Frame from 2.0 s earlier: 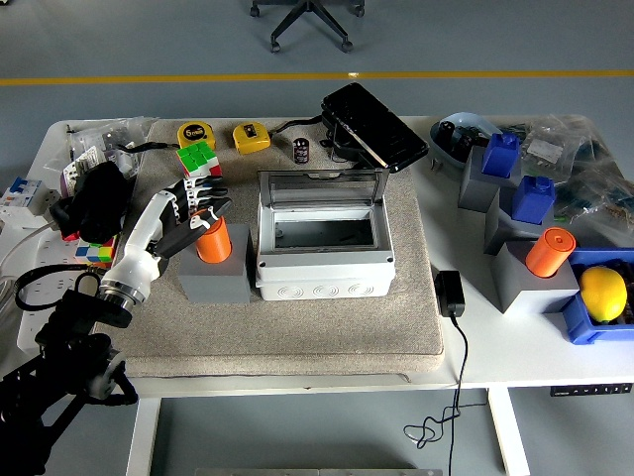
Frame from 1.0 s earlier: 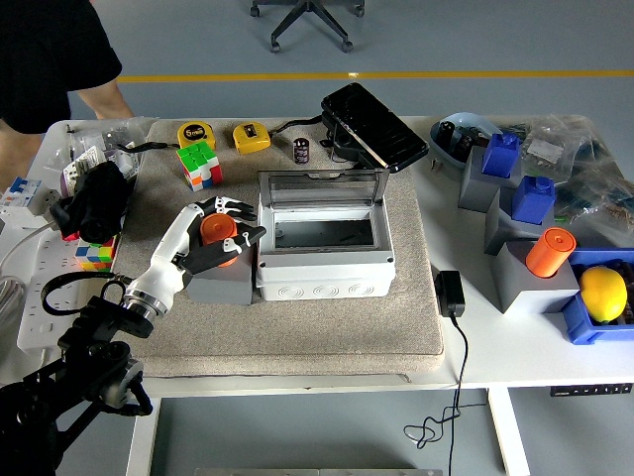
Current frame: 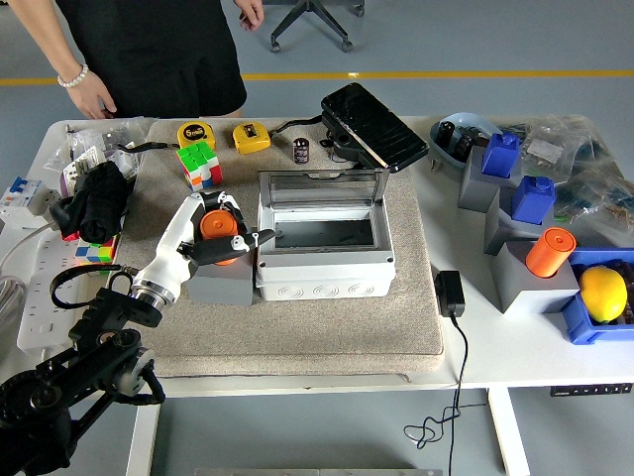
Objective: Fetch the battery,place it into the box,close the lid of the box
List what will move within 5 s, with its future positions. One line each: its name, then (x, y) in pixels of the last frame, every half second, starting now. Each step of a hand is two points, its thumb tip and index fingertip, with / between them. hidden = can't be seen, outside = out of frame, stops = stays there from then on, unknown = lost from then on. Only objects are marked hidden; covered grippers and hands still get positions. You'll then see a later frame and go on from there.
orange cylindrical battery: (221, 238) (225, 228) (247, 221) (295, 231) (334, 233) (345, 230) (340, 229) (312, 238) (299, 235) stops
white and black robot hand: (273, 233)/(243, 220) (279, 226)/(247, 211) (302, 230)/(274, 205) (350, 260)/(334, 213) (393, 268)/(374, 219) (408, 262)/(385, 217) (410, 255)/(385, 214) (411, 252)/(386, 213) (424, 216)/(395, 189) (390, 171)/(366, 127) (371, 192)/(348, 156)
human hand with bracelet on the left: (115, 110)/(110, 121) (147, 108)/(140, 114) (178, 96)/(174, 104) (181, 97)/(177, 106) (178, 101)/(174, 109) stops
human hand with watch on the right: (243, 22)/(249, 29) (309, 70)/(312, 84) (306, 129)/(318, 150) (301, 160)/(316, 184) (300, 167)/(314, 190) (300, 166)/(314, 190) (300, 165)/(314, 190) (300, 164)/(315, 191) stops

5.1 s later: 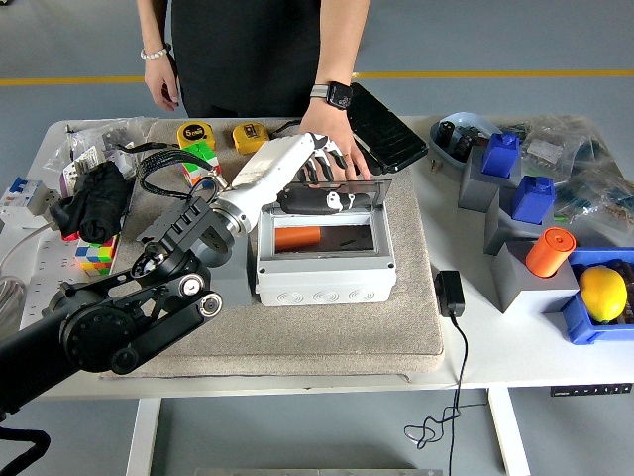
tinted transparent box lid: (325, 196) (322, 218) (321, 234) stops
white and black robot hand: (369, 199)/(346, 167) (369, 233)/(342, 212) (373, 230)/(346, 212) (295, 133)/(277, 119) (151, 51)/(139, 44) (146, 49)/(131, 41) (142, 55)/(125, 45) (142, 59)/(125, 49) (140, 61)/(123, 52) (135, 62)/(118, 54) (133, 62)/(116, 54)
human hand with bracelet on the left: (177, 102)/(173, 111) (176, 100)/(173, 109) (181, 81)/(177, 90) outside outside outside outside outside outside outside outside
human hand with watch on the right: (301, 166)/(318, 194) (301, 166)/(315, 192) (299, 165)/(315, 191) (199, 90)/(208, 102) outside outside outside outside outside outside outside

